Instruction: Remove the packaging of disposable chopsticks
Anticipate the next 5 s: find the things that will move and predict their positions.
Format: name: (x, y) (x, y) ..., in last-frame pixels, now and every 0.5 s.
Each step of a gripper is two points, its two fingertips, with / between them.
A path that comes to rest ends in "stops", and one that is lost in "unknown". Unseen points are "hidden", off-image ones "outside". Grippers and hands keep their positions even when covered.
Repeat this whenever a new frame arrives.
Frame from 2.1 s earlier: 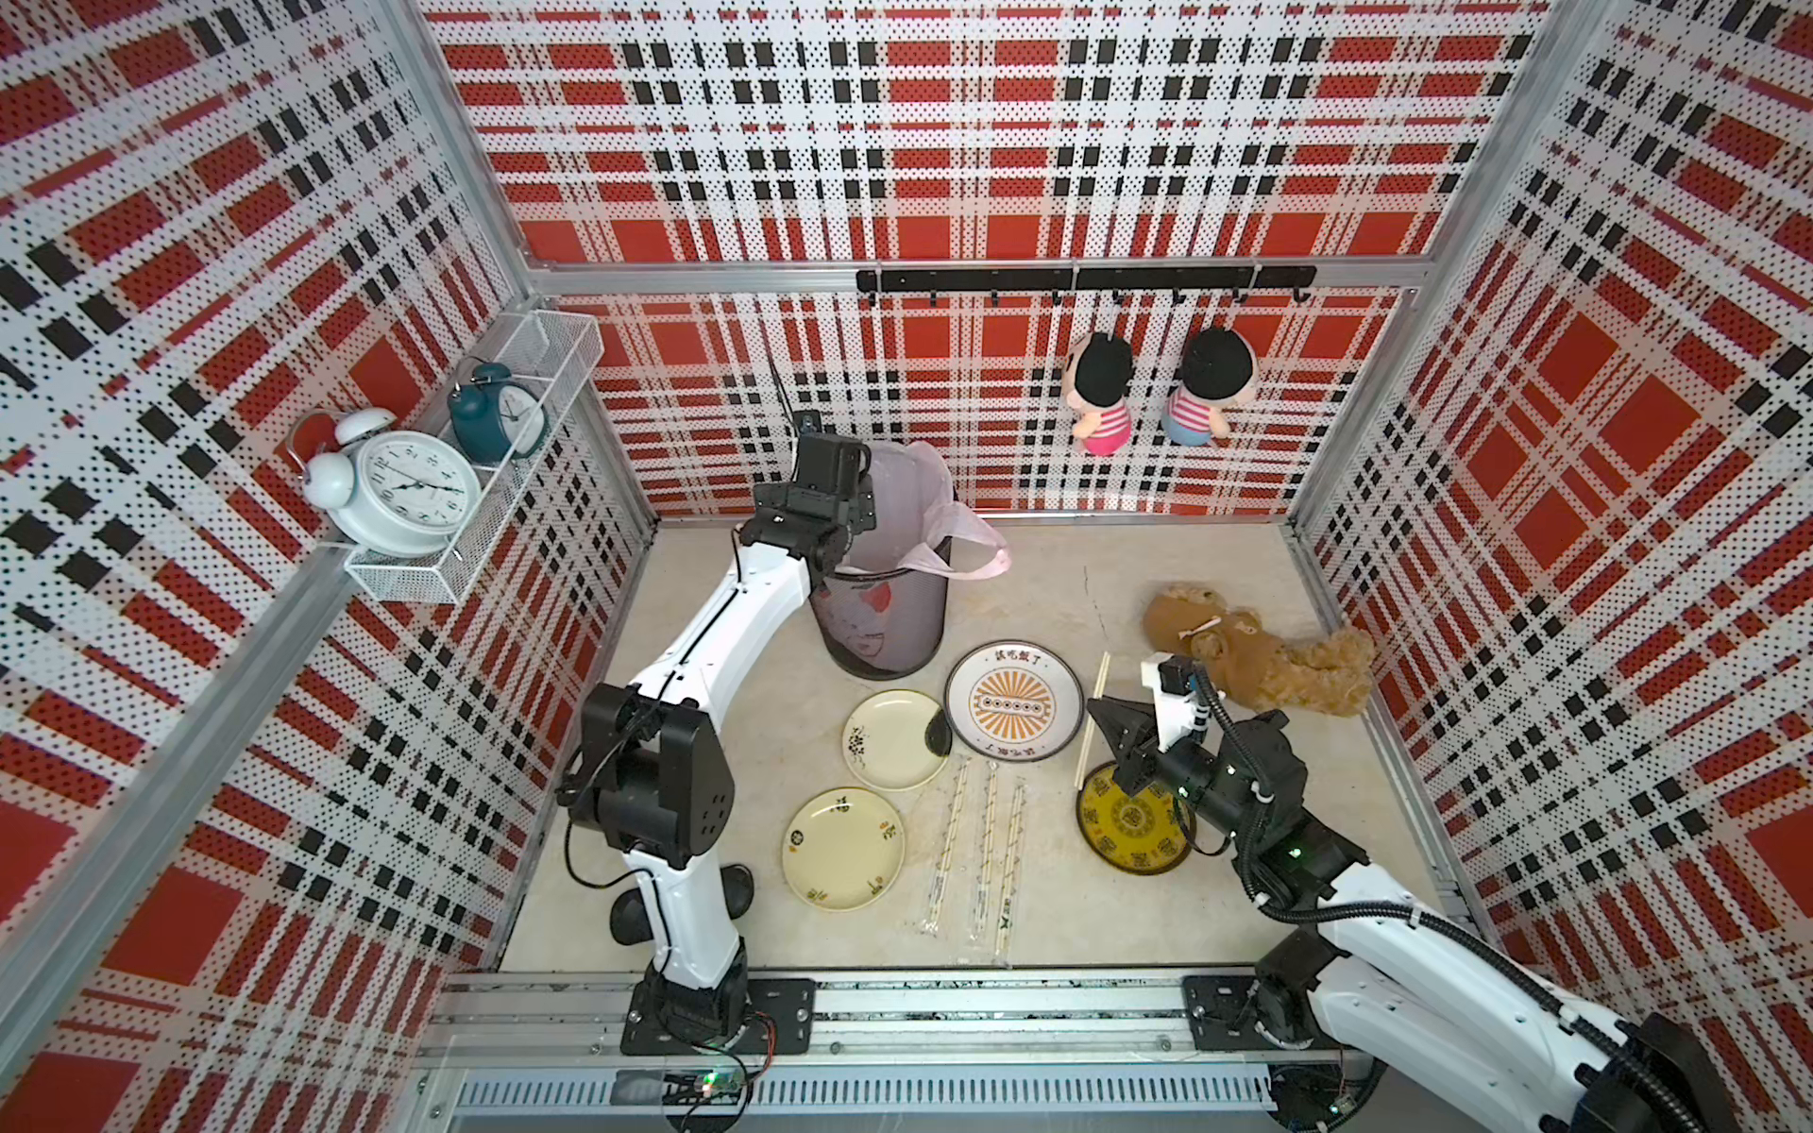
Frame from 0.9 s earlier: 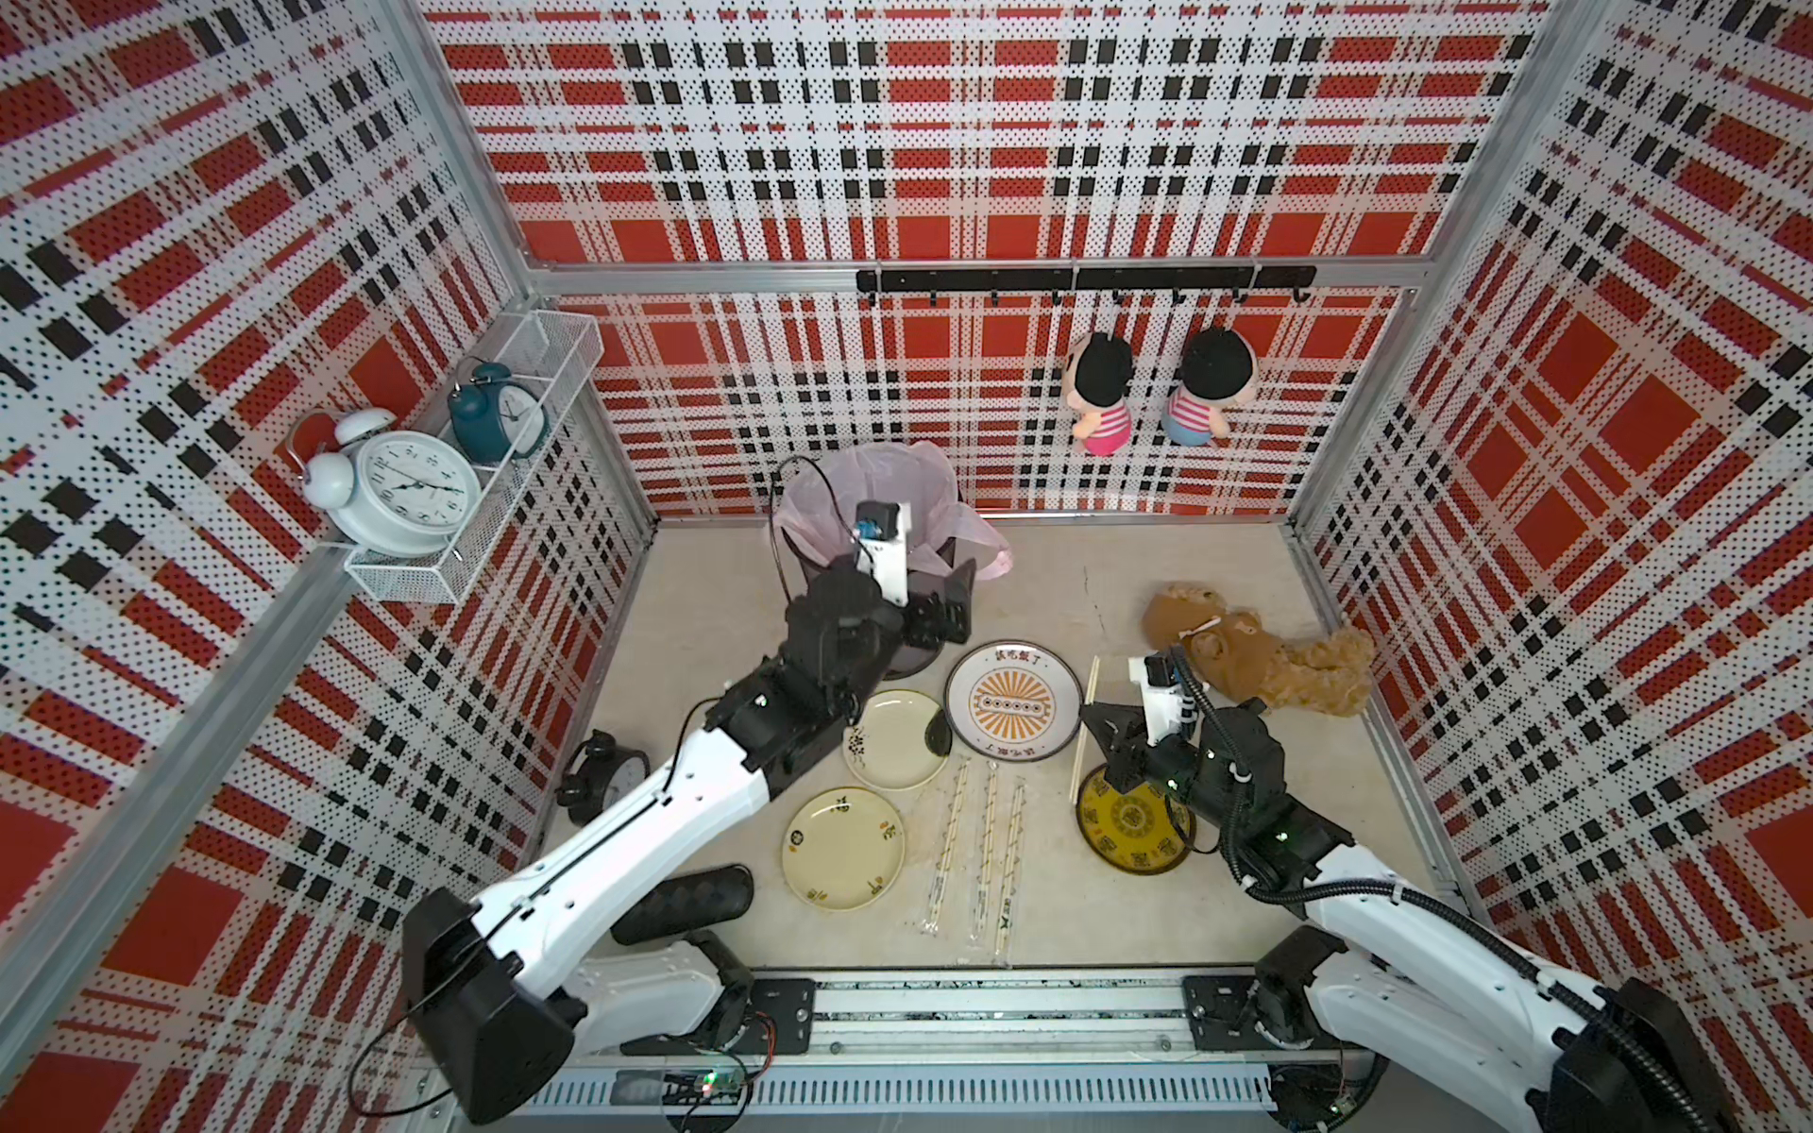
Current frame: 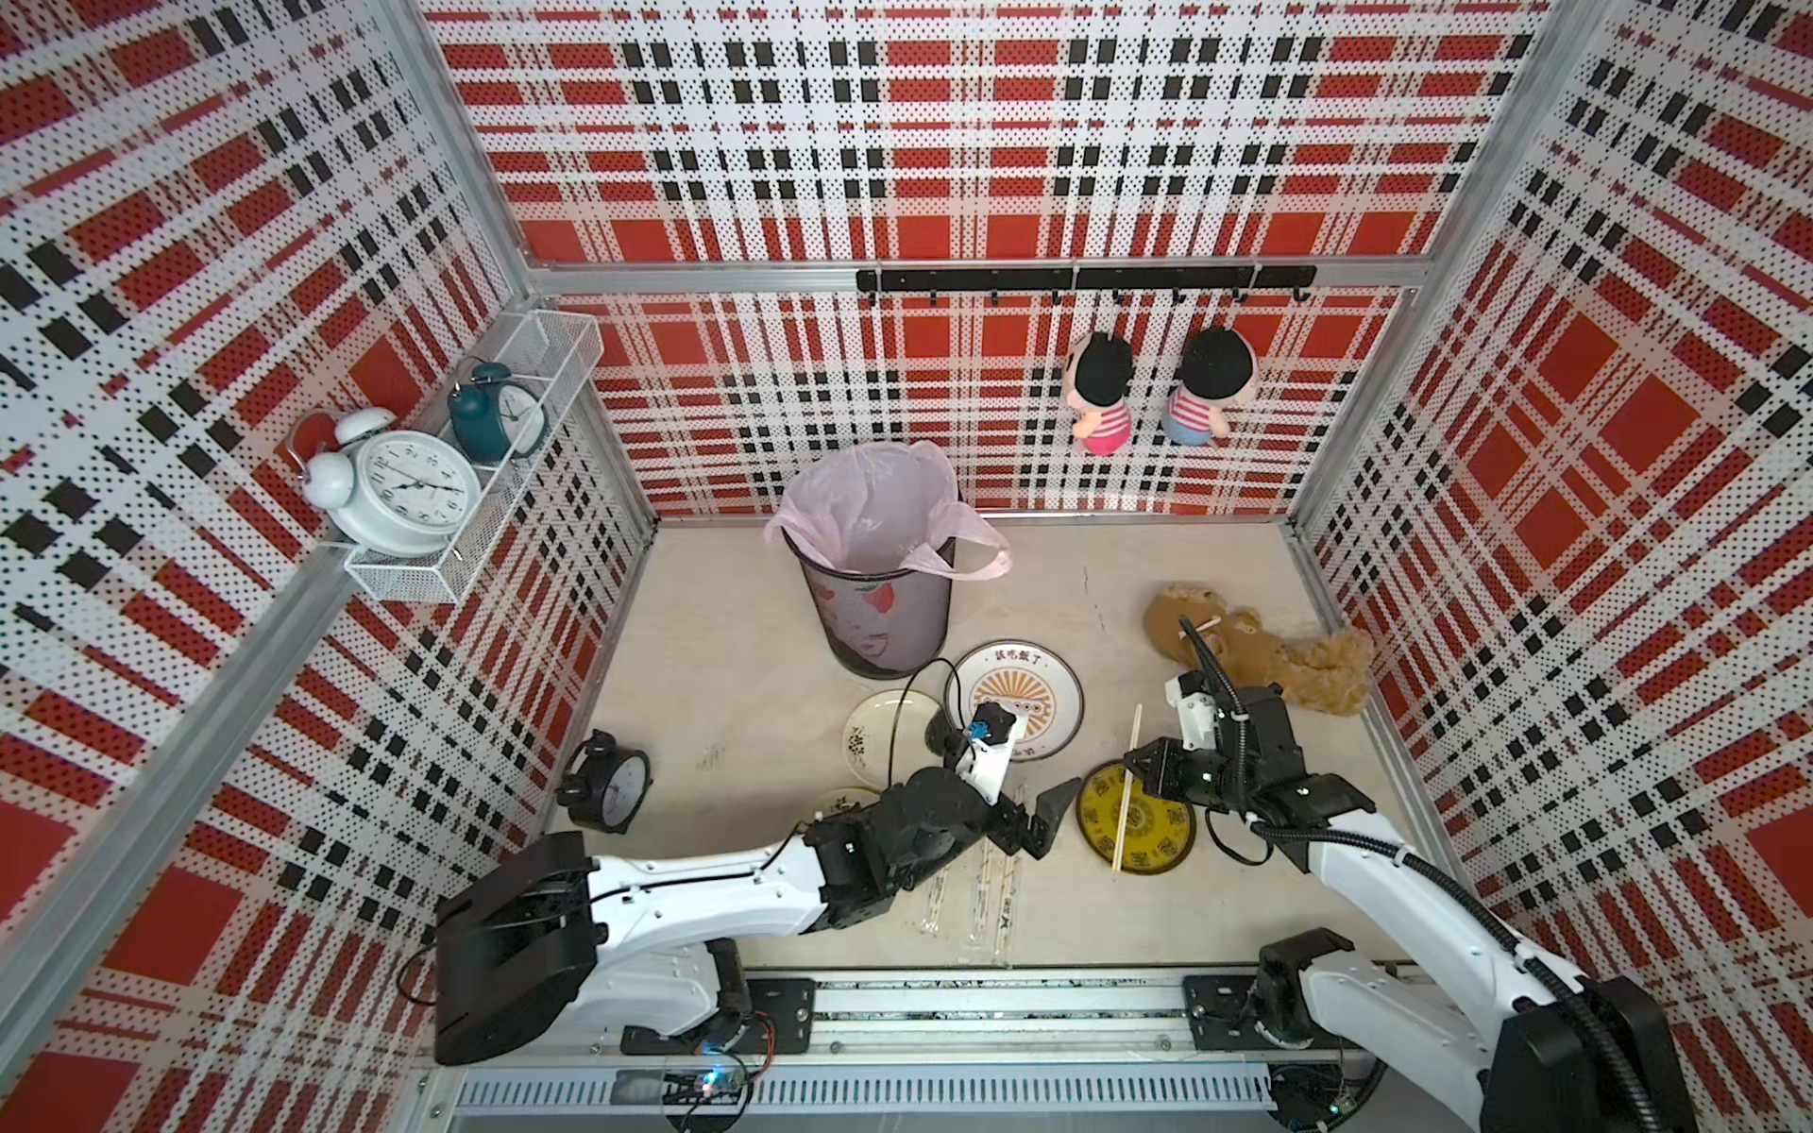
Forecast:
robot's left gripper: (1013, 736)/(1078, 784) (1041, 758)/(1101, 803) (1085, 763)/(1139, 807) (1118, 771)/(1164, 812) (1120, 764)/(1164, 804) (1121, 772)/(1160, 808) (1149, 780)/(1173, 803) (1145, 798)/(1164, 816) stops

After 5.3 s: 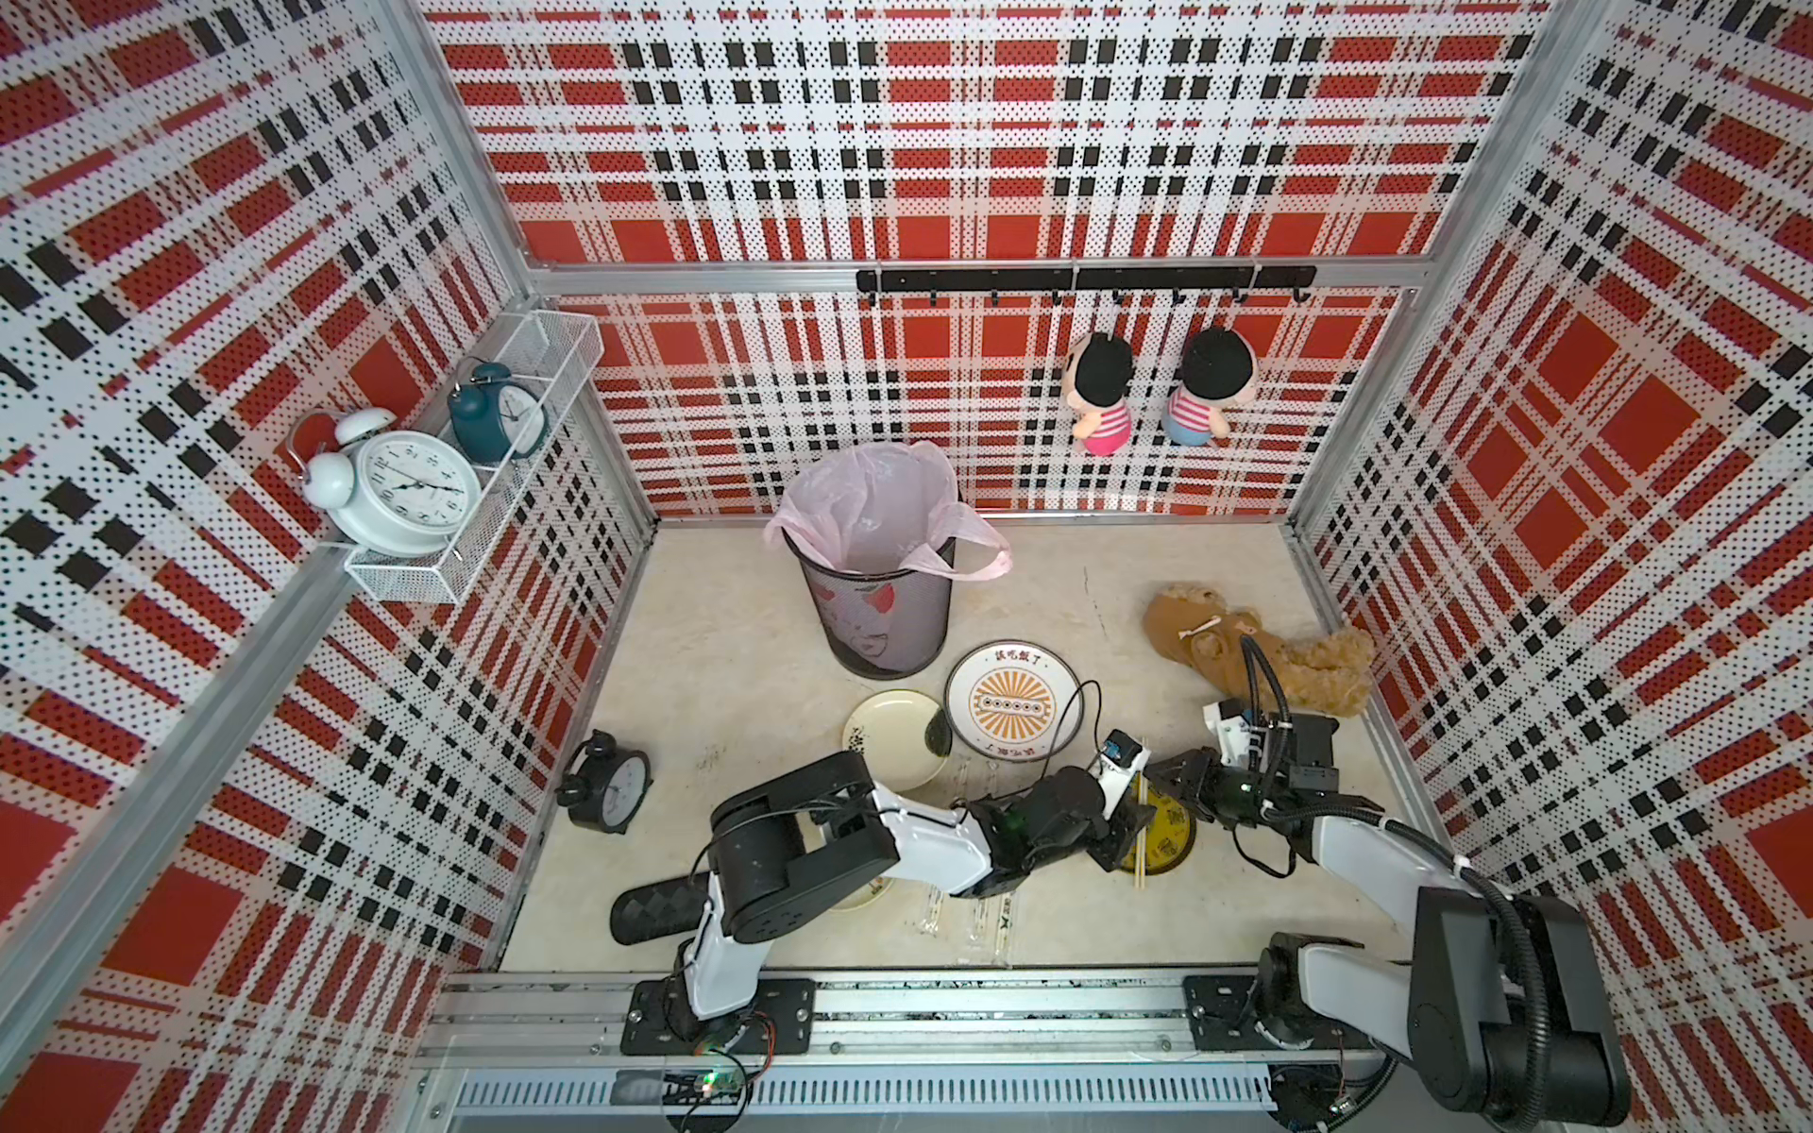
robot's left gripper: (1132, 793)/(1155, 813) (1039, 738)/(1099, 783) (939, 718)/(997, 749) (925, 748)/(982, 776) stops
robot's right gripper: (1146, 771)/(1154, 778) (1125, 729)/(1169, 738) (1056, 739)/(1109, 735) (1001, 794)/(1061, 777) (1002, 828)/(1033, 819) (1009, 829)/(1028, 823) (1024, 817)/(1036, 813) (1006, 814)/(1026, 804) (1016, 849)/(1036, 841) (1023, 846)/(1036, 840) (1029, 857)/(1045, 850)

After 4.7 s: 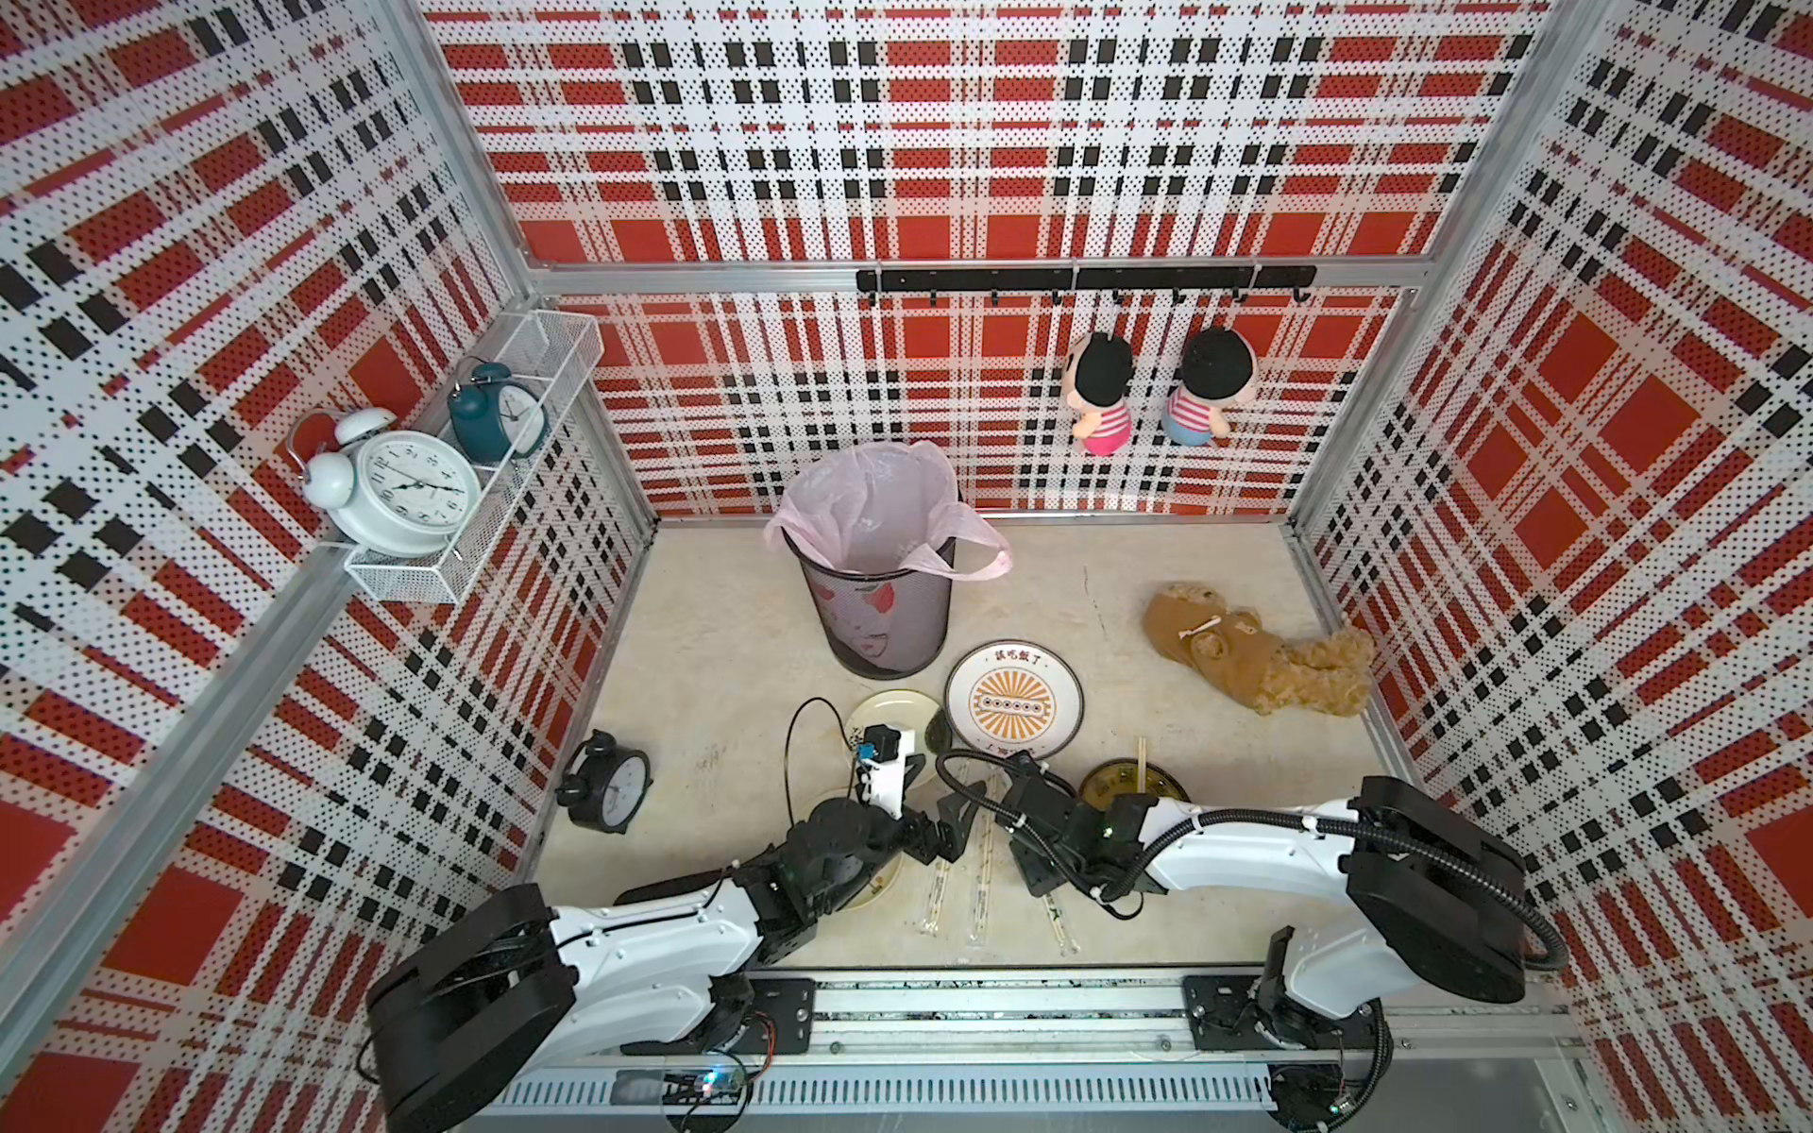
chopsticks in clear wrapper: (1040, 867) (1047, 863) (1052, 856) (1042, 817) (1031, 778) (1022, 782) (1014, 793) stops
robot's left gripper: (925, 759)/(983, 787) (924, 760)/(981, 788) (925, 758)/(981, 786) (937, 745)/(982, 780) (957, 728)/(990, 776) (998, 719)/(1026, 764) (1009, 735)/(1020, 752) stops
robot's right gripper: (1023, 852)/(1045, 841) (1033, 856)/(1040, 853) (1035, 855)/(1039, 853) (1034, 811)/(1037, 810) (1032, 766)/(1033, 765) (1021, 787)/(1022, 784) (1011, 802)/(1012, 799) (1004, 801)/(1005, 798) (1008, 832)/(1024, 773) (1011, 838)/(1016, 817) (1013, 832)/(1014, 829)

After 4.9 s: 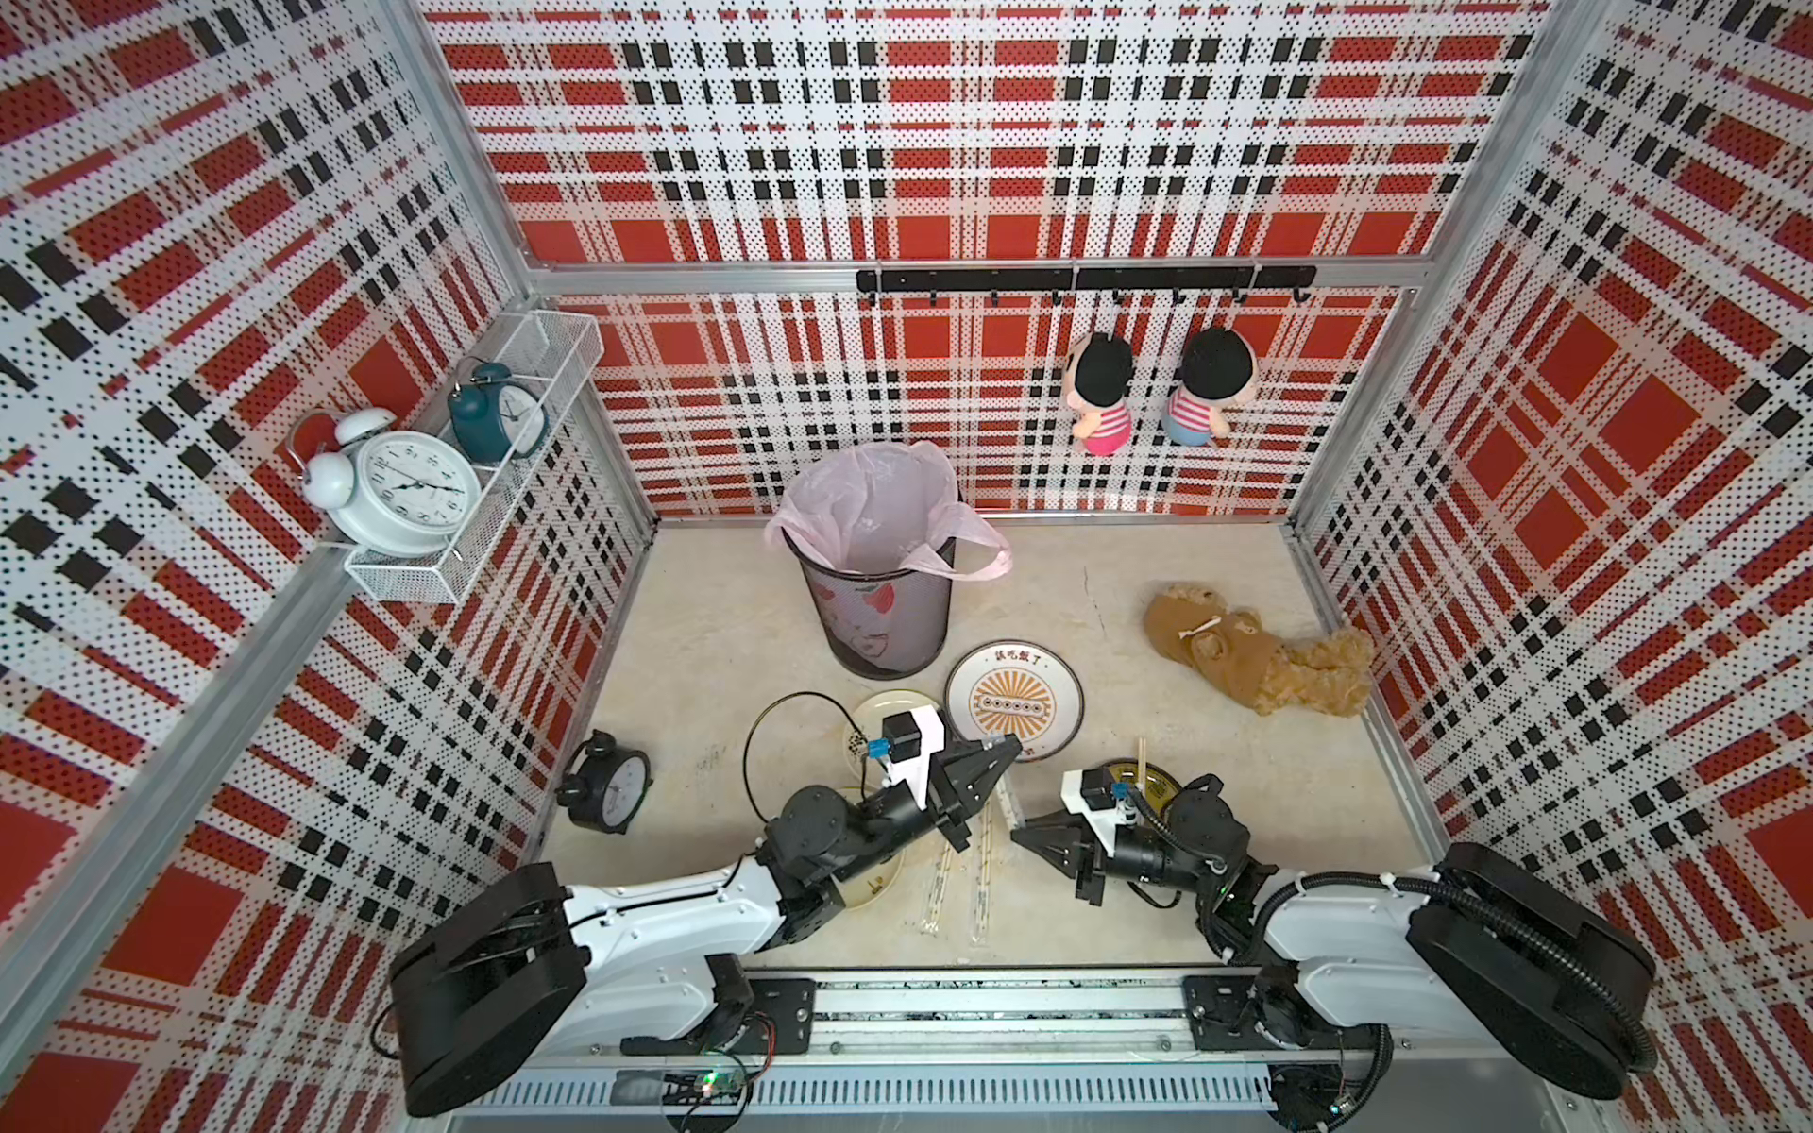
chopsticks in clear wrapper: (1009, 799) (1017, 796) (1027, 796) (1033, 796) (1032, 791) (1031, 790) (1031, 786) (1021, 773) (1020, 764) stops
robot's left gripper: (1018, 742)/(1020, 746) (1016, 731)/(1033, 759) (1029, 745)/(1032, 749) (1037, 746)/(1039, 749) (1030, 741)/(1034, 746) (1034, 743)/(1036, 747) (1037, 740)/(1040, 744) (1040, 759)/(1042, 762) (1040, 768)/(1046, 779) (1040, 714)/(1066, 761) (1044, 707)/(1047, 712)
robot's right gripper: (1013, 831)/(1014, 827) (1019, 838)/(1020, 835) (1027, 838)/(1028, 835) (1034, 838)/(1035, 835) (1031, 835)/(1032, 831) (1031, 835)/(1032, 832) (1032, 831)/(1033, 828) (1026, 802)/(1027, 799) stops

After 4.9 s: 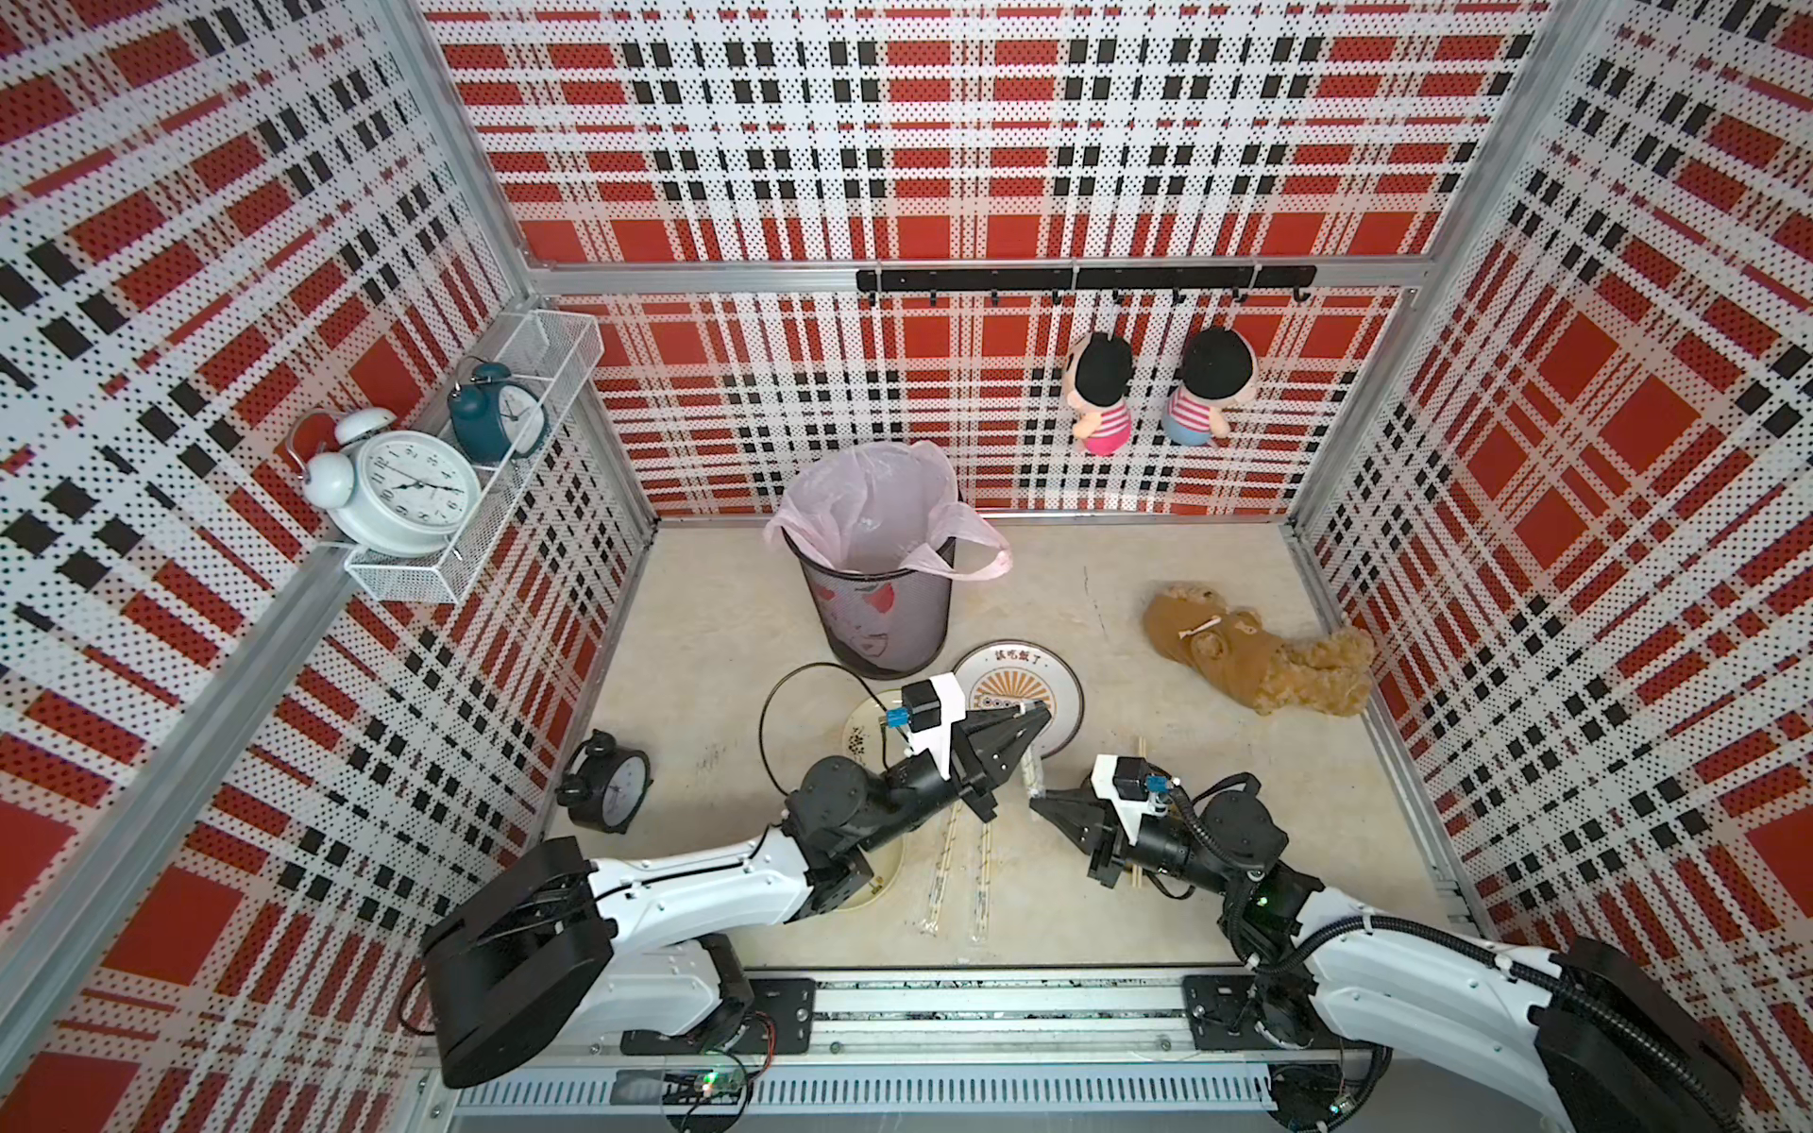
robot's left gripper: (1044, 707)/(1046, 711) (1051, 735)/(1056, 742) (1025, 724)/(1042, 750) (1033, 718)/(1035, 721) (1039, 720)/(1041, 723) (1034, 731)/(1036, 735) (1032, 740)/(1034, 743) (1024, 744)/(1027, 747) (1025, 741)/(1028, 745) (1035, 740)/(1037, 745) (1039, 754)/(1041, 757)

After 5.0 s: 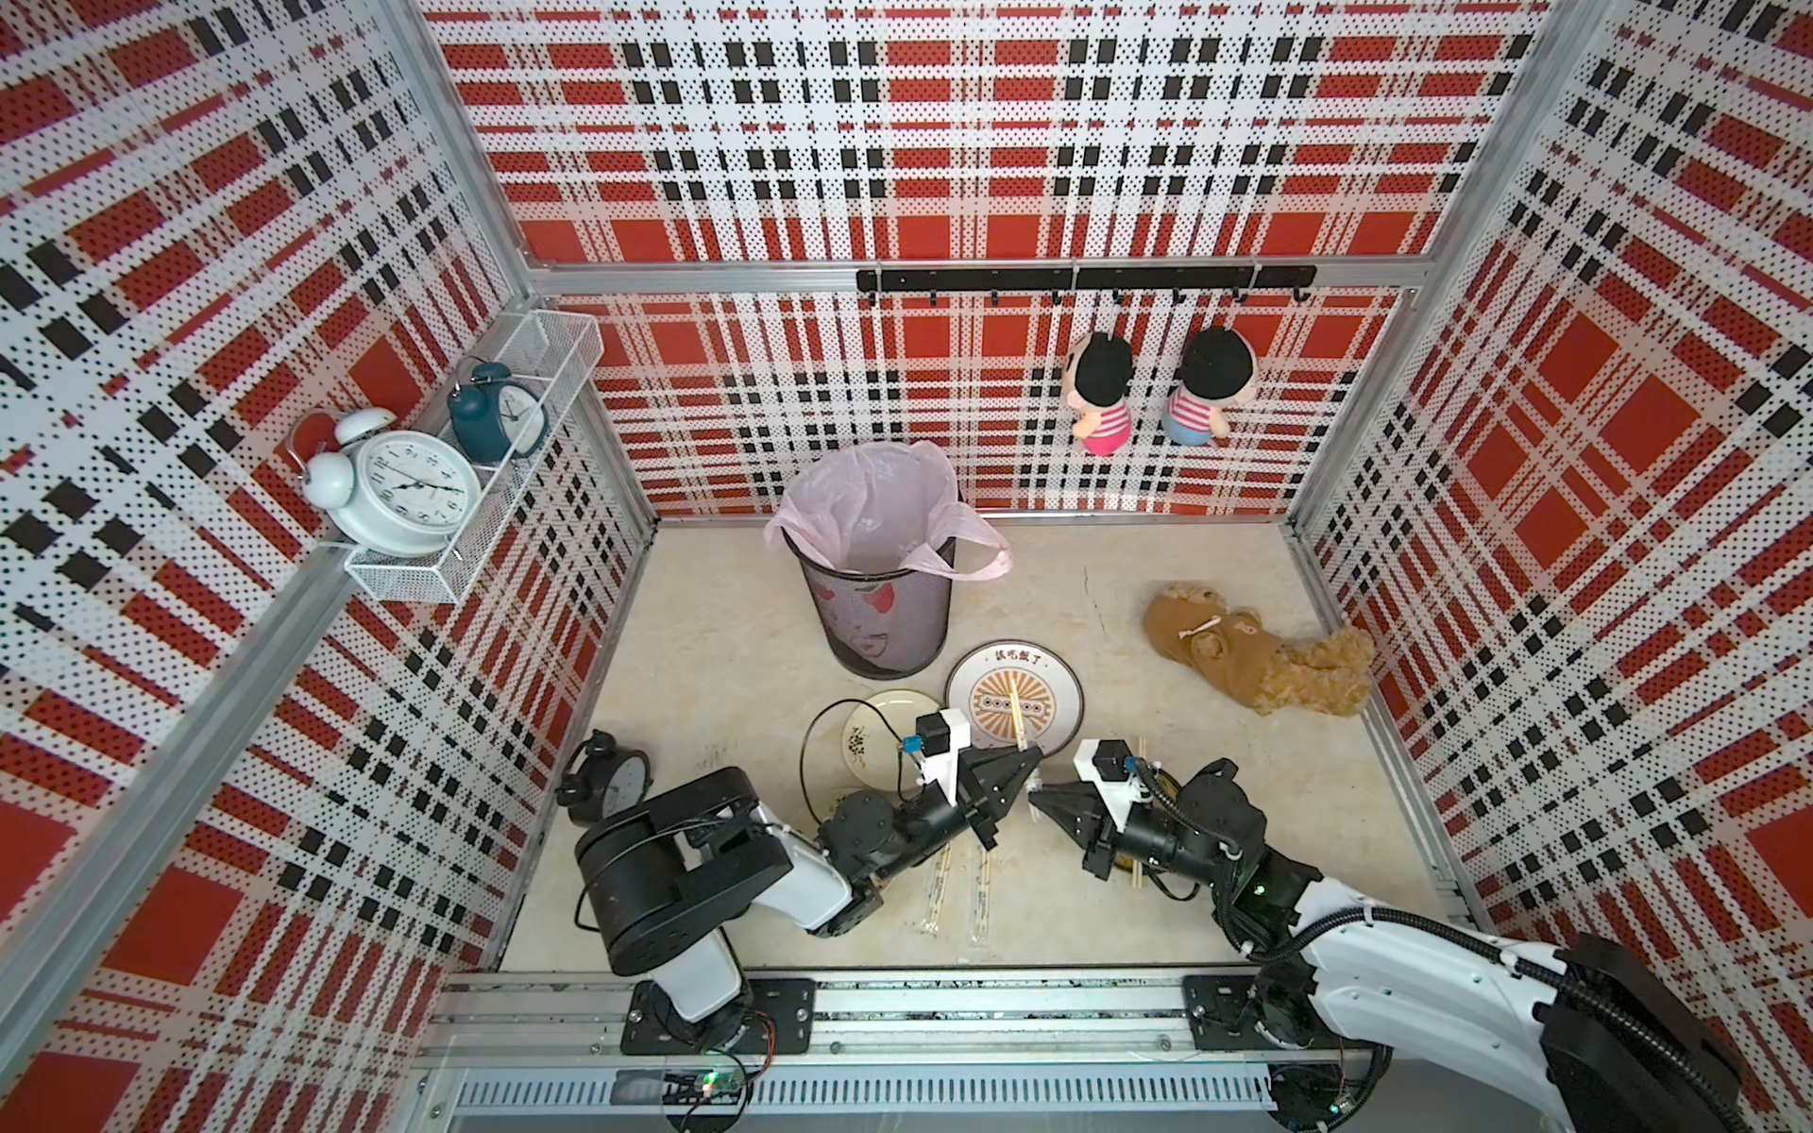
chopsticks in clear wrapper: (1020, 745) (1036, 737) (1051, 731) (1060, 731) (1056, 733) (1052, 738) (1046, 743) (1041, 742) (1036, 748) (1031, 756) (1031, 763)
robot's left gripper: (1039, 754)/(1041, 758) (1040, 758)/(1044, 765) (1046, 756)/(1059, 777) (1044, 708)/(1075, 757) (1057, 712)/(1061, 718) (1056, 724)/(1058, 729) (1052, 734)/(1056, 740) (1057, 751)/(1060, 756) (1045, 759)/(1048, 763) (1041, 773)/(1043, 777) (1043, 778)/(1045, 783)
robot's right gripper: (1029, 795)/(1030, 792) (1033, 783)/(1034, 781) (1050, 766)/(1051, 763) (1053, 768)/(1054, 765) (1049, 774)/(1050, 772) (1047, 781)/(1048, 778) (1044, 786)/(1045, 784) (1045, 780)/(1046, 777) (1052, 805)/(1086, 733) (1031, 773)/(1048, 715) (1024, 760)/(1028, 745)

